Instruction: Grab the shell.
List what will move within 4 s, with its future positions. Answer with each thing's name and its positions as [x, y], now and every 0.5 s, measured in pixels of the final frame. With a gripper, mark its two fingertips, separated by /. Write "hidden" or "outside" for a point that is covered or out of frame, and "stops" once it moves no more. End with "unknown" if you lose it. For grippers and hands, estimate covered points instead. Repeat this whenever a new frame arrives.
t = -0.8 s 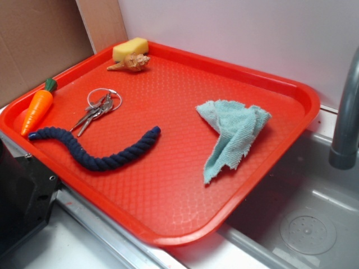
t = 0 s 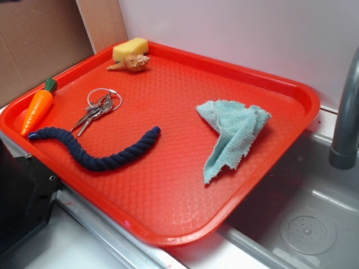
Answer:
tan spiral seashell: [132, 63] [132, 63] [132, 63] [132, 63] [135, 62] [139, 60] [135, 45] [114, 22] [98, 13]
robot's right gripper: [25, 2]/outside [82, 25]/[127, 8] [106, 41]/[142, 22] [115, 54]/[146, 37] [119, 69]/[148, 55] [124, 72]/[148, 60] [123, 58]/[150, 48] [111, 38]/[145, 30] [82, 21]/[117, 17]

